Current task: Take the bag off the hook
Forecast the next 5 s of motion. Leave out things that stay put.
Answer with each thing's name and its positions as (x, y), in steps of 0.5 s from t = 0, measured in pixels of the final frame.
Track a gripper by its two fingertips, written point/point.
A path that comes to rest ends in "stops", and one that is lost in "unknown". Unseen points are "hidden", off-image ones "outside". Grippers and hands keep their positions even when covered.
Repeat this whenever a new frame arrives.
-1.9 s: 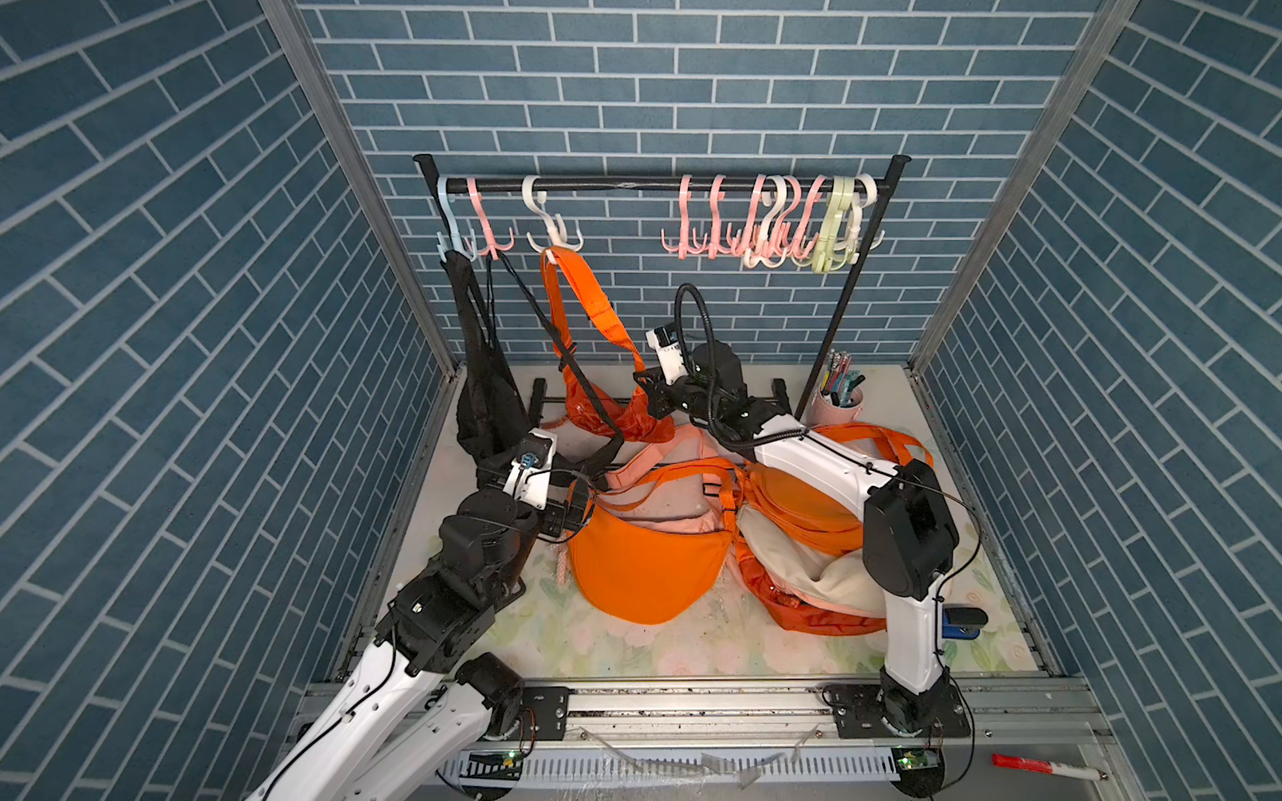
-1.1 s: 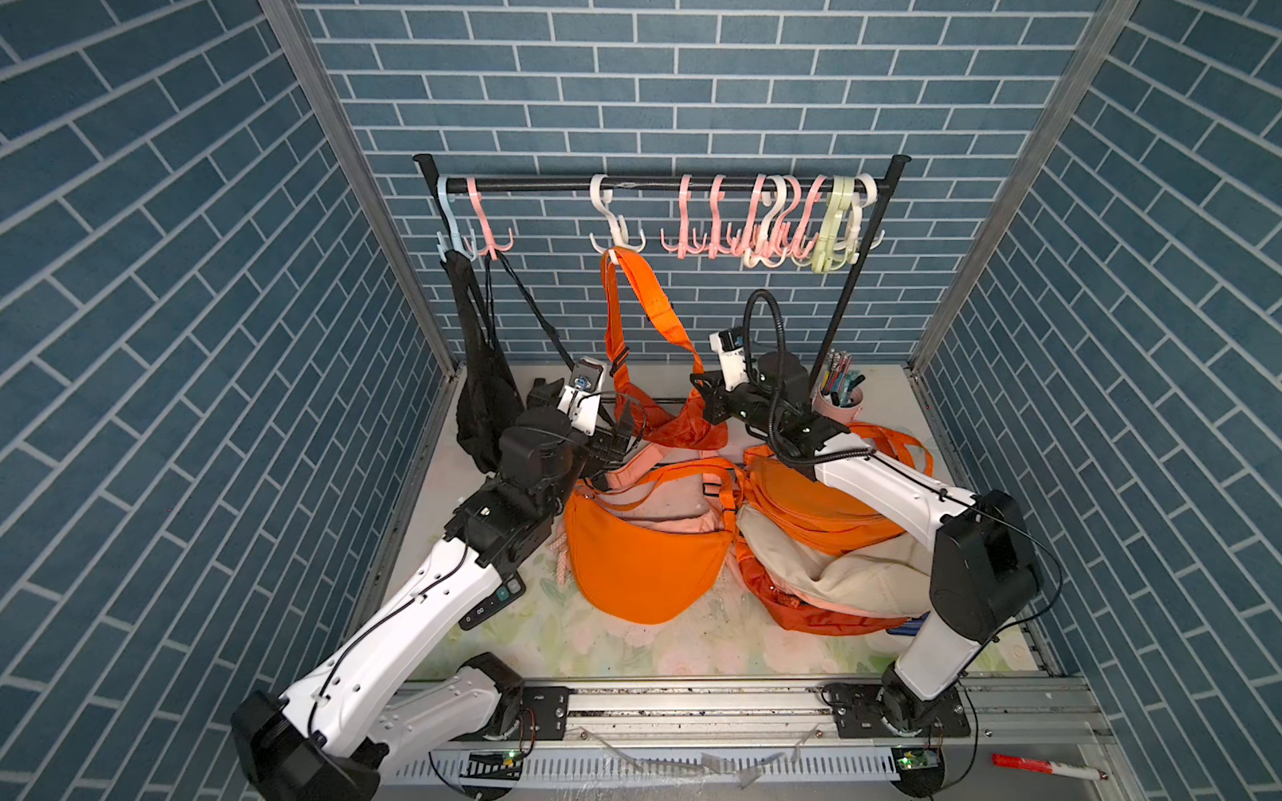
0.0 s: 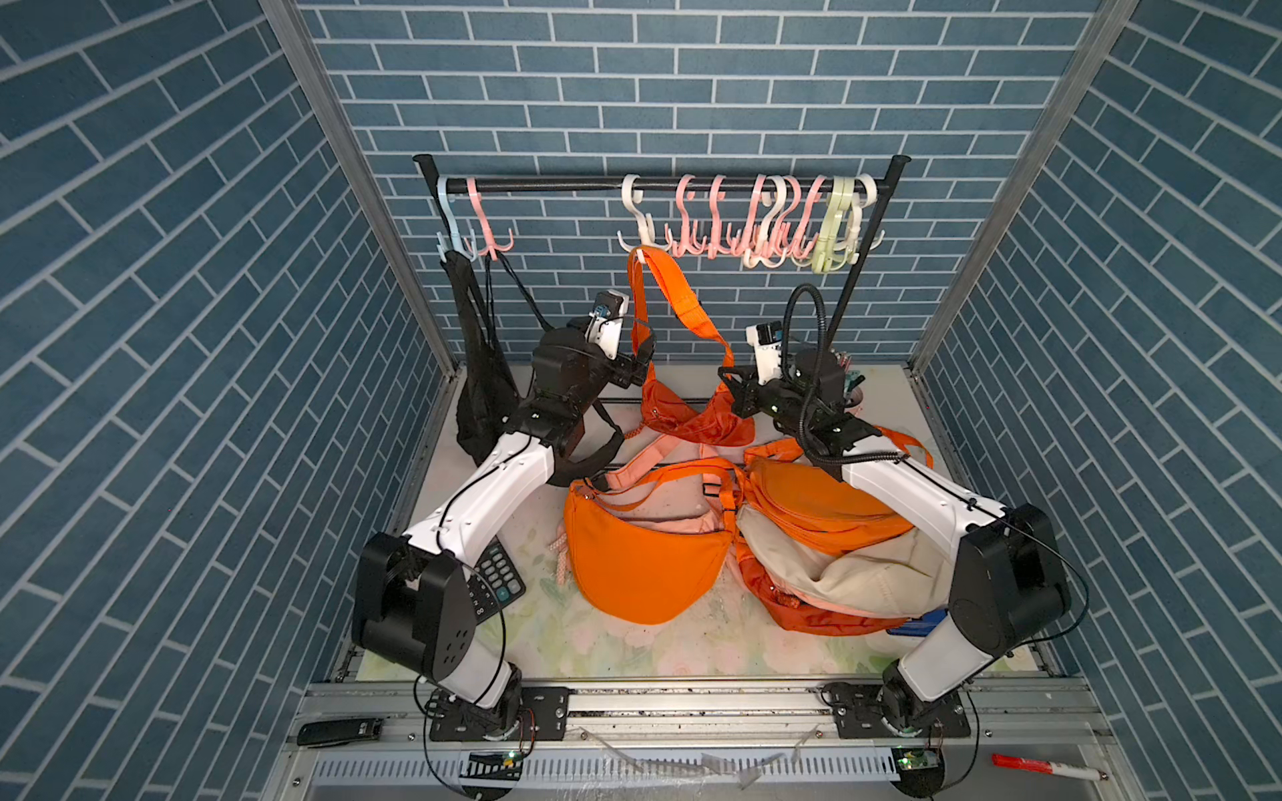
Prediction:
dark orange sling bag: (689, 372) (687, 368) (684, 364) (680, 354) (676, 341) (670, 332) (661, 374) (645, 441) (621, 504) (601, 557) (619, 561)
robot's left gripper: (605, 316)/(652, 335) (630, 298)/(642, 303) (630, 293)/(631, 294) (624, 284)/(625, 284) (618, 258)/(620, 259) (599, 248)/(601, 249) (591, 289)/(593, 290) (561, 343)/(563, 344) (521, 416)/(523, 417) (486, 494)/(488, 495) (520, 484)/(522, 485)
robot's right gripper: (721, 370)/(721, 370) (721, 369)/(721, 369) (721, 365)/(722, 365) (721, 349)/(721, 349) (721, 344)/(721, 344) (729, 339)/(730, 339) (723, 373)/(724, 373) (712, 424)/(712, 424) (695, 481)/(696, 481) (679, 537)/(680, 537) (708, 528)/(708, 528)

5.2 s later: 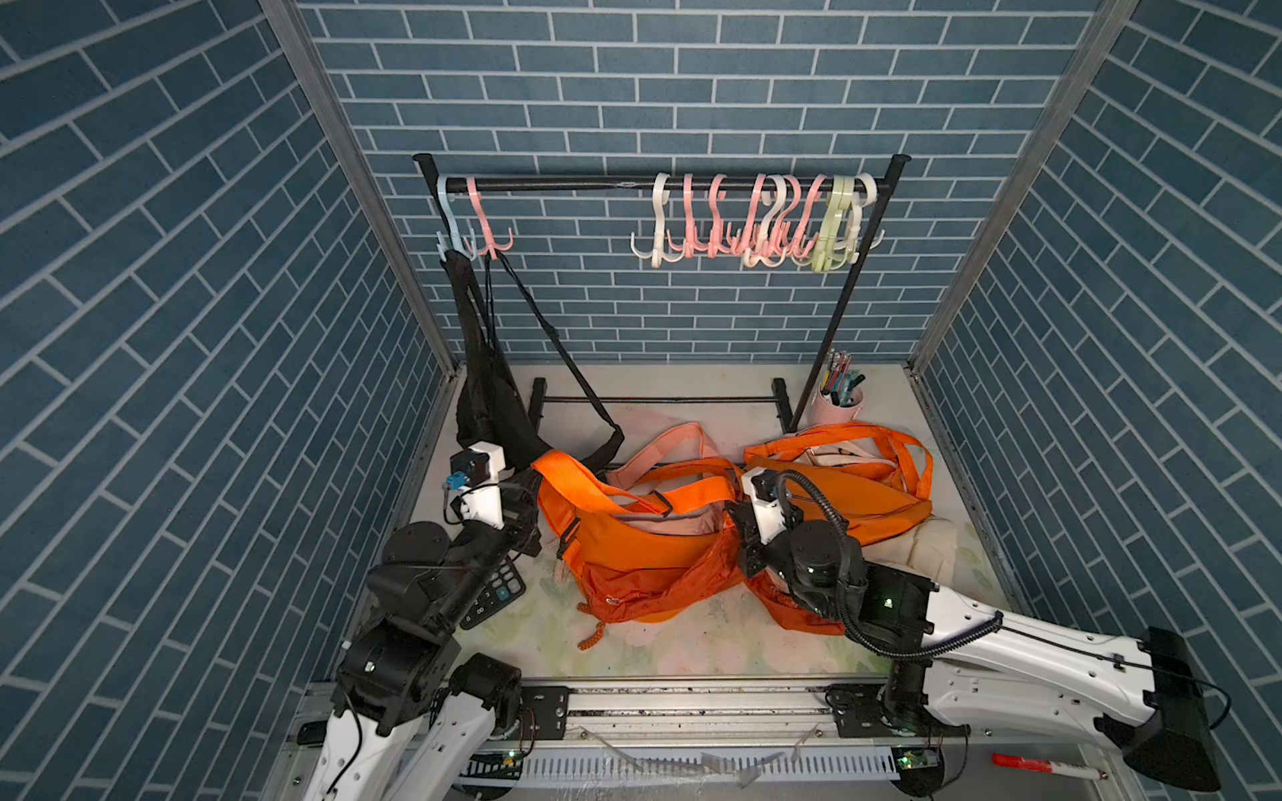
robot's left gripper: (542, 468)/(544, 468) (575, 418)/(577, 418) (604, 400)/(605, 401) (635, 394)/(637, 394) (651, 401)/(653, 402) (647, 398)/(660, 402) (637, 396)/(666, 405) (618, 363)/(659, 372) (587, 339)/(636, 347) (547, 369)/(602, 382) (520, 402)/(577, 414)
robot's right gripper: (726, 504)/(727, 504) (736, 493)/(737, 493) (736, 492)/(736, 492) (728, 506)/(728, 506) (722, 512)/(729, 510) (712, 513)/(734, 508) (709, 512)/(736, 505) (712, 498)/(743, 489) (709, 475)/(740, 463) (683, 445)/(713, 429) (643, 420)/(670, 401)

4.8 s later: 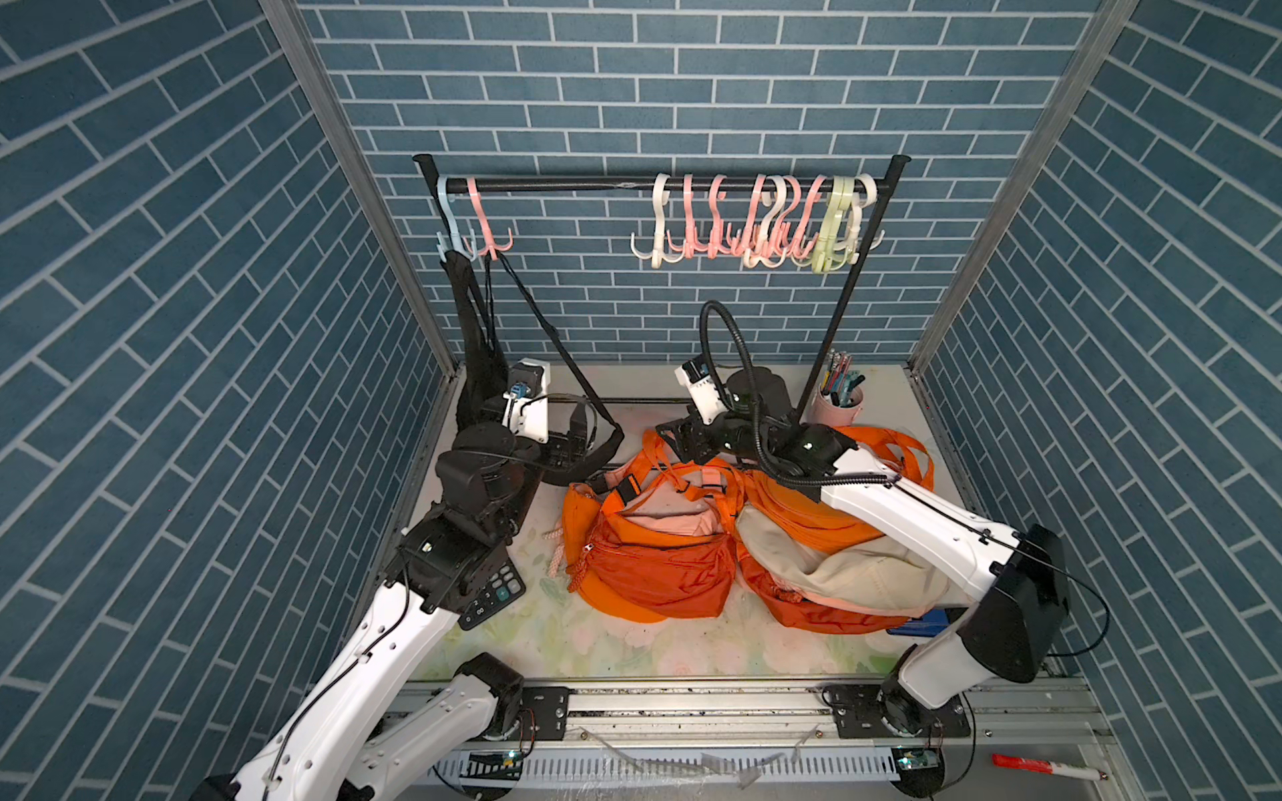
dark grey crescent bag: (545, 415) (545, 415) (545, 415) (545, 415) (545, 415) (546, 415) (551, 409) (569, 394) (605, 375) (630, 382) (637, 382)
pink plastic hook: (487, 222) (487, 222) (487, 222) (487, 222) (487, 222) (488, 222) (489, 222) (491, 221) (523, 218) (553, 220) (567, 218)
robot's left gripper: (527, 388)/(584, 400) (511, 425)/(568, 436) (503, 464)/(559, 474) (499, 466)/(556, 476) (502, 466)/(559, 476) (504, 466)/(560, 476) (512, 463)/(567, 474) (517, 442)/(571, 452) (531, 403)/(586, 412) (530, 363)/(584, 368) (535, 337)/(583, 340)
robot's right gripper: (658, 429)/(687, 410) (625, 407)/(649, 389) (606, 389)/(628, 373) (590, 386)/(608, 373) (584, 384)/(595, 378) (584, 386)/(584, 386) (596, 384)/(596, 384) (622, 362)/(623, 362) (658, 363)/(658, 363) (693, 353)/(693, 353) (703, 349)/(704, 349)

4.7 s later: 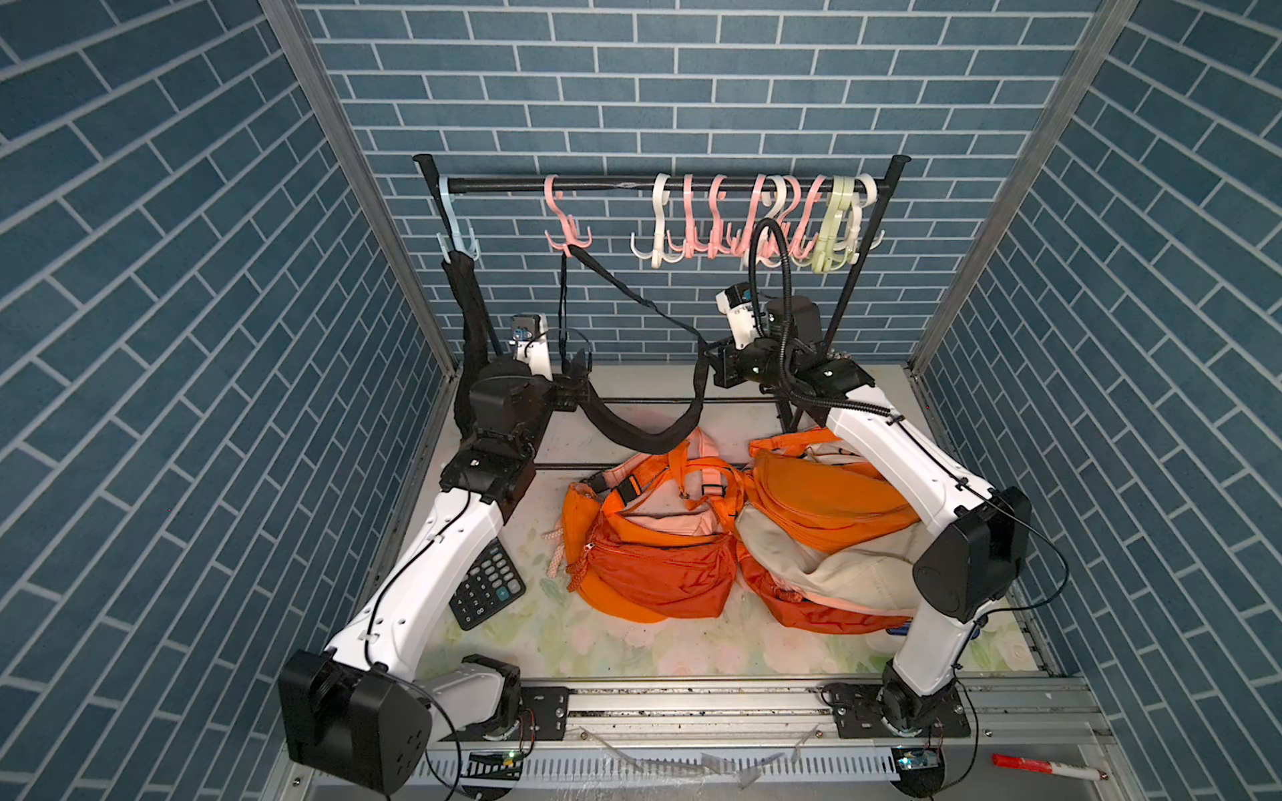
dark grey crescent bag: (635, 382) (638, 381) (641, 380) (635, 379) (629, 378) (623, 376) (619, 401) (634, 436) (667, 485) (677, 527) (671, 555)
robot's left gripper: (529, 349)/(582, 352) (539, 323)/(586, 327) (557, 294)/(584, 298) (578, 295)/(579, 295) (562, 270)/(564, 270) (535, 260)/(537, 261) (500, 287)/(502, 287) (505, 347)/(507, 348) (548, 431)/(549, 432) (574, 503)/(575, 505) (560, 466)/(562, 466)
robot's right gripper: (701, 351)/(702, 351) (703, 349)/(703, 349) (701, 354)/(701, 354) (699, 351)/(699, 351) (697, 343)/(697, 342) (700, 330)/(700, 330) (723, 347)/(723, 347) (762, 377)/(762, 376) (792, 403)/(793, 403) (818, 439)/(818, 439) (762, 464)/(763, 464)

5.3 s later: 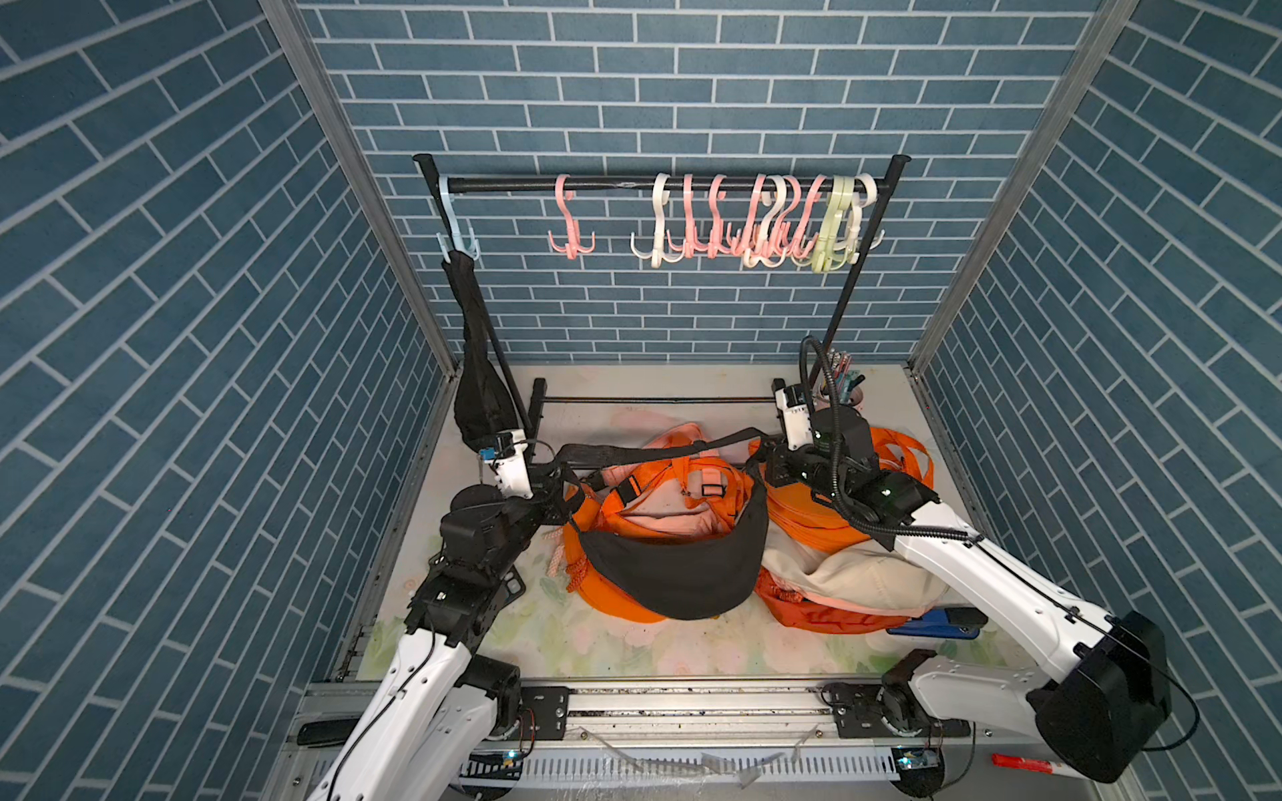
robot's left gripper: (565, 462)/(566, 462) (582, 457)/(583, 457) (590, 450)/(592, 450) (589, 439)/(591, 439) (582, 445)/(598, 443) (576, 417)/(606, 413) (548, 376)/(593, 370) (494, 376)/(544, 368) (450, 403)/(492, 388) (465, 391)/(501, 379) (498, 364)/(499, 363)
robot's right gripper: (764, 441)/(764, 440) (761, 437)/(761, 437) (745, 430)/(746, 430) (753, 435)/(753, 435) (751, 445)/(752, 445) (737, 439)/(763, 436) (732, 427)/(764, 422) (716, 424)/(749, 414) (694, 424)/(726, 412) (688, 431)/(718, 417) (683, 430)/(712, 416)

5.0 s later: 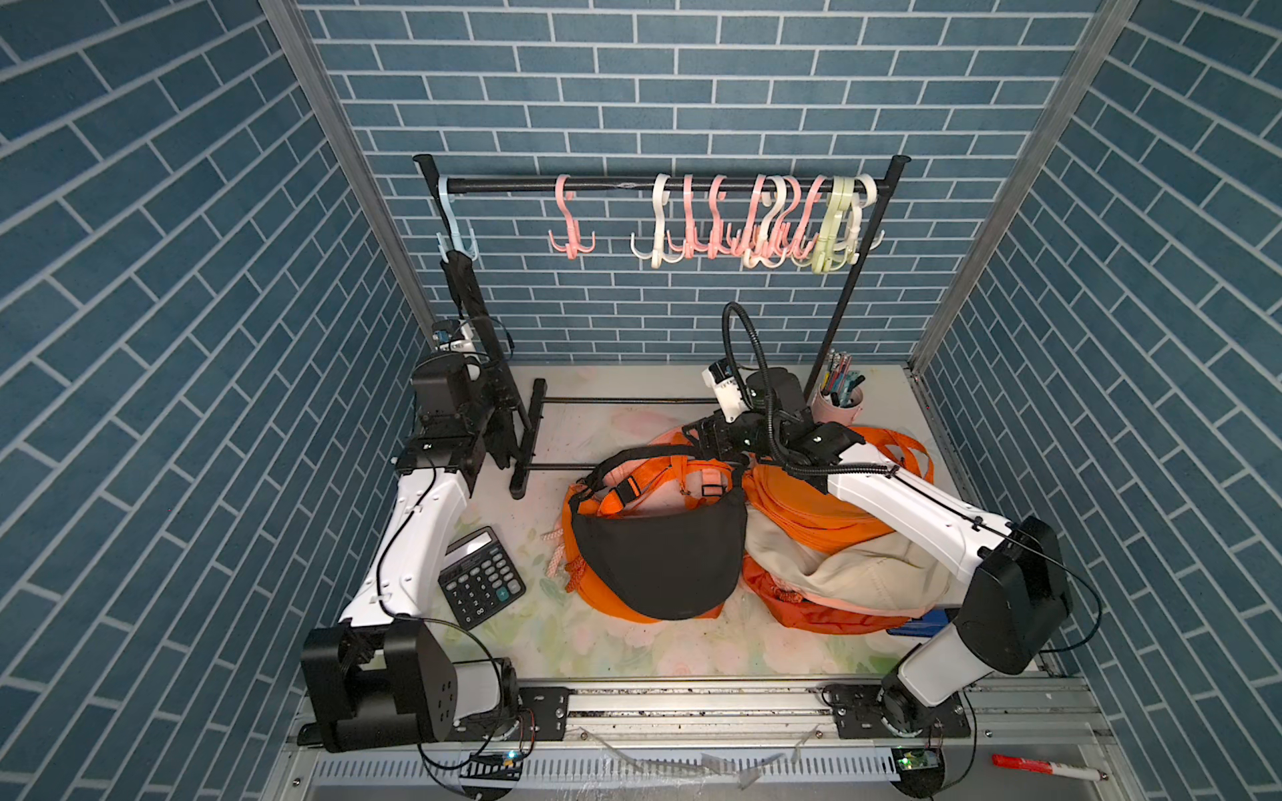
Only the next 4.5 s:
black sling bag: (485, 386) (523, 385) (577, 376) (598, 367) (592, 368) (580, 367) (595, 370) (583, 374) (585, 376) (595, 374)
pink plastic hook: (569, 222) (569, 222) (585, 222) (610, 222) stops
light blue plastic hook: (453, 222) (470, 221) (526, 217) (570, 214) stops
robot's left gripper: (498, 364)/(499, 363) (543, 344)/(545, 344) (615, 342)/(616, 342) (625, 341)/(650, 343) (590, 344)/(640, 350) (540, 364)/(600, 368) (524, 390)/(582, 391) (531, 402)/(587, 402) stops
robot's right gripper: (683, 430)/(712, 416) (684, 431)/(713, 417) (704, 425)/(734, 413) (717, 425)/(748, 413) (718, 399)/(751, 388) (700, 378)/(731, 366) (664, 363)/(692, 350) (626, 339)/(654, 325) (587, 356)/(614, 341) (575, 344)/(599, 335)

